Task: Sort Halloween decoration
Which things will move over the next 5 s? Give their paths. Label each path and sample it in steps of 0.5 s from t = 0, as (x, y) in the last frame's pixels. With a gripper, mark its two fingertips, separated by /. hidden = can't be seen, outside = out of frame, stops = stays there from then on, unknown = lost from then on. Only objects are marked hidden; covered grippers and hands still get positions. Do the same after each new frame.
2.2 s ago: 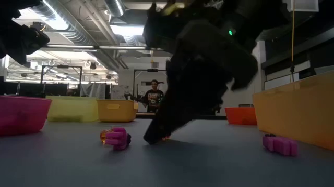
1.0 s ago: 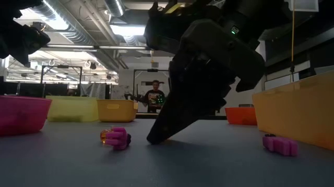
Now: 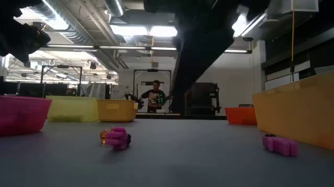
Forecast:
pink toy figure: (118, 138) (118, 138) (118, 138) (118, 138) (118, 138) (118, 138) (118, 138) (118, 138) (123, 138) (132, 140) (136, 141)
robot's left gripper: (22, 62)/(0, 53) (26, 50)/(3, 38) (28, 46)/(6, 34) (58, 7)/outside outside (126, 35)/(91, 14) (143, 108)/(113, 103) (133, 120)/(97, 124) (132, 156)/(95, 166) (139, 155)/(107, 164) (142, 154)/(112, 162)
robot's right gripper: (171, 96)/(171, 96) (212, 58)/(207, 59) (296, 55)/(286, 54) outside/(326, 68) outside/(320, 70) outside/(312, 69) outside/(309, 72) outside/(308, 73) stops

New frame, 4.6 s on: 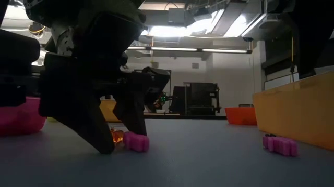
pink toy figure: (136, 141) (136, 141) (130, 143) (123, 125) (77, 85) (25, 66) hidden hidden hidden hidden hidden
robot's left gripper: (140, 155)/(109, 163) (141, 154)/(113, 162) (133, 157)/(122, 159) (130, 146)/(124, 147) (85, 67)/(77, 65) (3, 83)/outside (6, 90)/outside (14, 89)/outside (14, 89)/outside (15, 89)/outside (16, 88)/outside
robot's right gripper: outside/(306, 73) outside/(306, 74) outside/(306, 74) outside/(309, 74) outside/(310, 74) outside/(311, 74) outside/(318, 64) outside/(210, 26) (80, 9)/(108, 34) (80, 103)/(107, 104) (103, 145)/(123, 134)

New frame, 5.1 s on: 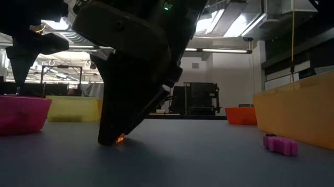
translucent orange pumpkin: (112, 136) (112, 136) (111, 137) (113, 127) (167, 51) (233, 33) (309, 37) hidden hidden hidden hidden
robot's left gripper: (16, 88)/outside (16, 88)/outside (16, 88)/outside (16, 88)/outside (16, 88)/outside (21, 84)/outside (75, 31)/(49, 16) outside (217, 17)/outside (289, 62)/(305, 47) (290, 115)/(306, 115)
robot's right gripper: (103, 146)/(123, 135) (102, 145)/(117, 138) (104, 142)/(112, 139) (107, 132)/(115, 130) (164, 52)/(165, 57) (232, 38)/(228, 38) (319, 28)/(308, 30) outside outside outside outside

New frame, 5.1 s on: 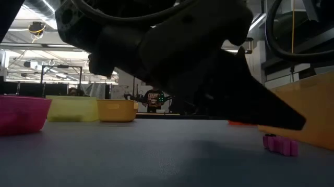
pink toy figure: (280, 145) (277, 126) (238, 145) (238, 145) (236, 144) (207, 130) (178, 116) hidden hidden hidden hidden
robot's left gripper: (287, 119)/(302, 120) (282, 144)/(293, 148) (273, 160)/(282, 166) (262, 168)/(269, 177) (262, 177)/(263, 179) (259, 164)/(259, 165) (195, 119)/(195, 119) (83, 66)/(81, 65) (14, 79)/(12, 79) (11, 88)/outside (22, 88)/(3, 90)
robot's right gripper: outside outside outside outside outside outside outside outside outside outside (263, 35)/(257, 41)

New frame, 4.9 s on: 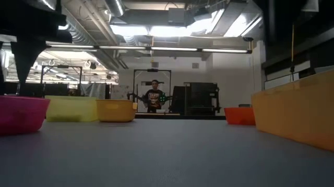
robot's left gripper: (18, 87)/outside (31, 79)/(26, 79) (69, 26)/(69, 26) (73, 19)/(73, 19) (82, 20)/(82, 20) (83, 37)/(83, 37) (84, 46)/(84, 46) (89, 61)/(89, 61) (88, 64)/(88, 64) (85, 69)/(85, 69) (87, 74)/(87, 74)
robot's right gripper: (281, 45)/(273, 48) (227, 10)/(223, 20) outside outside outside/(255, 6) (275, 22)/(268, 36) (282, 38)/(273, 50) (283, 52)/(273, 63) (283, 53)/(273, 63) (290, 38)/(274, 50) (287, 31)/(271, 39)

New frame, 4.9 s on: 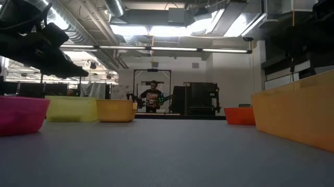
robot's left gripper: (87, 74)/(87, 74) (87, 74)/(87, 74) (87, 74)/(87, 74) (86, 67)/(86, 67) (85, 51)/(85, 51) stops
robot's right gripper: (288, 30)/(272, 39) (278, 36)/(267, 44) (273, 40)/(266, 46) (272, 41)/(265, 46) (272, 41)/(265, 46) (271, 42)/(267, 44) (269, 43)/(269, 43) (270, 43)/(269, 43) (276, 37)/(276, 37) (260, 57)/(260, 57) (259, 60)/(259, 60)

